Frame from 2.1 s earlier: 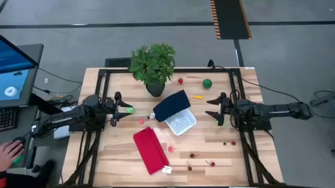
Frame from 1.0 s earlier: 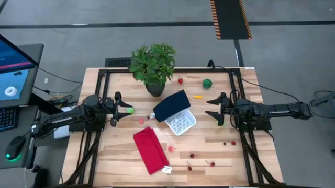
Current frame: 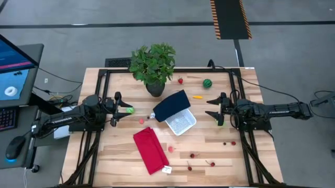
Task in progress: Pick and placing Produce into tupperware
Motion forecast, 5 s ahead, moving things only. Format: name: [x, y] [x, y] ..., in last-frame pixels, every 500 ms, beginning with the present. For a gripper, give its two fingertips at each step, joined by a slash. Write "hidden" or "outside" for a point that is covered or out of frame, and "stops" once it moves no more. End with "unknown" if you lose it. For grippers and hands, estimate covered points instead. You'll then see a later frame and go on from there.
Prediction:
robot's left gripper: [133, 107]/[132, 113] [133, 107]/[132, 113] [133, 107]/[132, 113] [133, 107]/[132, 113] [132, 101]/[132, 107] [127, 99]/[126, 106] [140, 97]/[141, 103] [148, 98]/[150, 104] stops
robot's right gripper: [205, 112]/[207, 102] [205, 112]/[207, 102] [205, 112]/[207, 102] [205, 111]/[207, 100] [210, 105]/[209, 96] [211, 108]/[209, 97] [201, 108]/[203, 98] [220, 108]/[228, 101] [217, 116]/[224, 108] [218, 124]/[225, 116] [209, 131]/[215, 122]

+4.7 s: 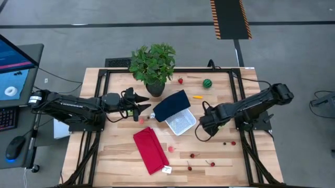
green toy lettuce: [220, 121] hidden hidden hidden hidden hidden hidden hidden hidden hidden [182, 117]
robot's right gripper: [214, 127]/[220, 119] [212, 130]/[218, 122] [217, 128]/[224, 119] [216, 128]/[223, 120] [214, 125]/[219, 119] [212, 125]/[217, 119] [205, 125]/[210, 119] [201, 122]/[205, 116] [191, 122]/[194, 114] [183, 123]/[186, 116] [181, 121]/[184, 114]

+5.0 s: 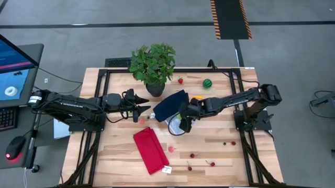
green toy lettuce: [182, 117] [182, 119] [182, 120] [185, 125] [191, 130] [191, 128] [191, 128] [188, 125] [185, 122] stops
white plastic basket: [177, 118] [178, 118] [178, 118] [182, 123] [187, 127] [186, 125] [186, 125] [183, 121] [181, 117] stops
navy folded cloth: [172, 105] [172, 106] [172, 106] [176, 110] [182, 114] [181, 112] [181, 112] [179, 108] [177, 105] stops
robot's right gripper: [181, 121]/[184, 114] [178, 123]/[181, 114] [180, 129]/[183, 118] [193, 147]/[194, 136] [193, 147]/[193, 136] [191, 142]/[191, 135] [198, 143]/[198, 142] [197, 138]/[197, 138] [189, 133]/[189, 133] [190, 135]/[190, 134] [197, 149]/[197, 147]

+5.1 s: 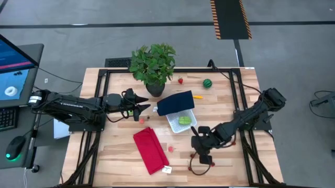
dark red cherry: [192, 156] [192, 156] [192, 156] hidden hidden hidden hidden hidden [176, 124] stops
robot's left gripper: [149, 99]/[150, 104] [149, 99]/[150, 104] [150, 100]/[152, 105] [150, 100]/[152, 105] [150, 100]/[152, 105] [150, 100]/[152, 105] [150, 100]/[152, 105] [150, 100]/[152, 105] [150, 100]/[152, 106] [141, 98]/[144, 103] [137, 102]/[140, 106]
robot's right gripper: [198, 151]/[198, 148] [198, 158]/[198, 149] [198, 158]/[198, 151] [198, 155]/[197, 155] [195, 147]/[195, 147] [193, 133]/[193, 133] [189, 123]/[189, 122] [183, 120]/[183, 119] [189, 127]/[189, 125] [188, 142]/[188, 140] [186, 137]/[186, 135]

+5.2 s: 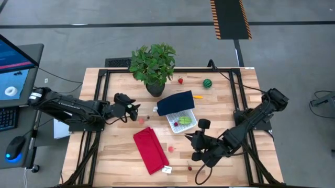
robot's left gripper: [136, 100]/[140, 104] [133, 98]/[140, 104] [132, 101]/[138, 110] [125, 98]/[131, 108] [123, 100]/[127, 108] [127, 100]/[130, 107] [129, 99]/[132, 107] [129, 99]/[132, 107] [128, 103]/[132, 110] [126, 102]/[130, 109] [125, 103]/[130, 110]
robot's right gripper: [186, 136]/[186, 134] [187, 135]/[187, 133] [188, 140]/[188, 138] [187, 139]/[188, 137] [183, 138]/[183, 136] [182, 139]/[183, 138] [174, 145]/[174, 143] [192, 127]/[192, 126] [196, 117]/[195, 116] [197, 118]/[197, 117] [198, 120]/[198, 119]

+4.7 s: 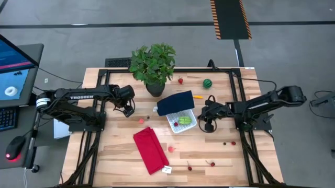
green toy lettuce: [185, 120] [179, 123] [175, 125] stops
white plastic basket: [180, 116] [176, 117] [173, 119] stops
dark red cherry: [176, 124] [172, 125] [169, 125] stops
robot's left gripper: [125, 103]/[130, 110] [125, 103]/[130, 110] [125, 103]/[130, 110] [126, 103]/[131, 110] [126, 104]/[131, 110] [127, 103]/[132, 110] [126, 106]/[131, 113] [128, 107]/[132, 113] [128, 107]/[132, 113] [132, 108]/[135, 114] [140, 114]/[142, 119]
robot's right gripper: [197, 119]/[197, 118] [196, 119]/[196, 118] [197, 118]/[197, 117] [208, 119]/[207, 118] stops

